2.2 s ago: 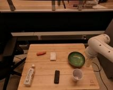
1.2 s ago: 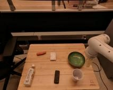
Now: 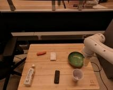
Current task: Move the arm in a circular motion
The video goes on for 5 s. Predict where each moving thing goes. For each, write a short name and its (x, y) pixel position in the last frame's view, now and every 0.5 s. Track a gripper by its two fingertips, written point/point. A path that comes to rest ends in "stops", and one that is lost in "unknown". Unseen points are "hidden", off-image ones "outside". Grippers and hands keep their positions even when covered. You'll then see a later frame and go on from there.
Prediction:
robot's right gripper: (85, 64)/(82, 52) (84, 63)/(81, 51) (81, 63)/(78, 51) (80, 63)/(76, 51) (80, 62)/(77, 51) (80, 62)/(76, 50) (79, 61)/(76, 49) (79, 60)/(75, 48) stops

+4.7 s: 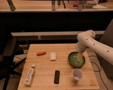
robot's right gripper: (79, 59)/(75, 48) (79, 59)/(75, 48) (79, 59)/(74, 49) (79, 59)/(74, 49) (79, 60)/(73, 50) (78, 60)/(72, 50) (78, 62)/(71, 51) (76, 62)/(70, 52) (75, 62)/(67, 52) (75, 60)/(68, 50) (77, 60)/(70, 50)

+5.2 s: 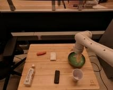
robot's right gripper: (78, 61)/(70, 51) (78, 61)/(70, 52) (78, 62)/(70, 53) (77, 62)/(68, 53) (76, 62)/(67, 53) (78, 62)/(68, 53) (78, 62)/(68, 54) (77, 62)/(67, 54) (77, 62)/(66, 54) (78, 62)/(67, 55) (77, 62)/(66, 55)

